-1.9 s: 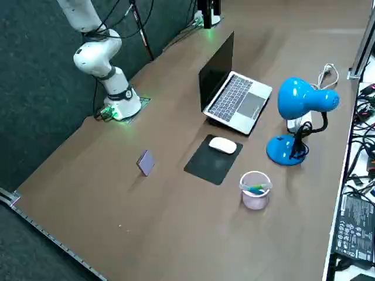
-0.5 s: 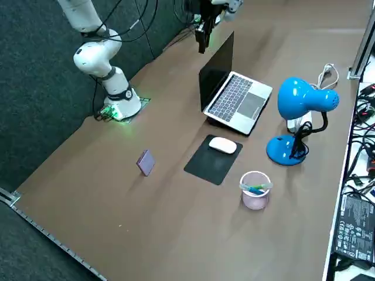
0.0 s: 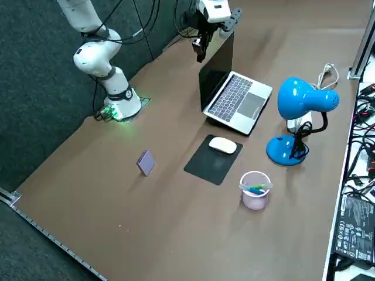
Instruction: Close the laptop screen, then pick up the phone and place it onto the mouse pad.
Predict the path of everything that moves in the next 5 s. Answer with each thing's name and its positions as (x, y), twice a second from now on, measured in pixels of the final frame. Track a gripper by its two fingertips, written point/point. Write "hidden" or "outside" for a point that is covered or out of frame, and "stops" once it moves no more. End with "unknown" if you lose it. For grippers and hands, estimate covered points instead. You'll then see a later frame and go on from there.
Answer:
silver laptop: (231, 90) (234, 91) (235, 97) (237, 102) stops
black robot gripper: (199, 61)/(202, 59) (212, 67)/(214, 64) (228, 80)/(229, 77) (244, 93)/(245, 90) (229, 98)/(230, 94) (213, 103)/(215, 100) (193, 113)/(195, 109) (176, 125)/(178, 121) (161, 137)/(163, 134) (154, 152)/(157, 147) (153, 156)/(156, 151)

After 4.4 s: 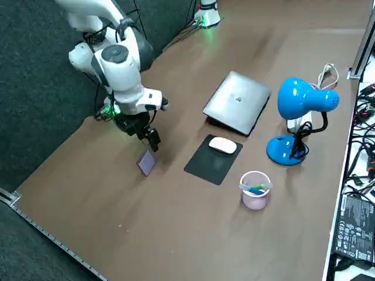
purple folded phone: (146, 163) (147, 163) (148, 164) (149, 164) (168, 157) (186, 157) (204, 159) (223, 160) (224, 162) (223, 163) (220, 163)
black robot gripper: (155, 151)/(158, 146) (153, 155)/(156, 150) (152, 159)/(154, 154) (150, 163)/(152, 158) (169, 156)/(171, 151) (187, 156)/(189, 150) (206, 157)/(207, 151) (224, 158)/(225, 153) (226, 160)/(227, 154) (225, 161)/(226, 155) (225, 161)/(224, 154)

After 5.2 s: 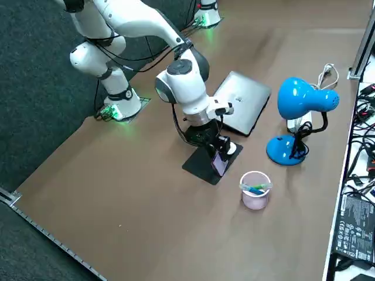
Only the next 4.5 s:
purple folded phone: (219, 163) (216, 164) (213, 164) (210, 164) stops
black robot gripper: (225, 161)/(223, 153) (228, 151)/(227, 142) (230, 141)/(231, 130) (233, 131)/(236, 119) (230, 105)/(233, 91) (227, 79)/(230, 63) (222, 55)/(226, 38) (208, 39)/(216, 25) (195, 30)/(206, 19) (187, 35)/(199, 23)

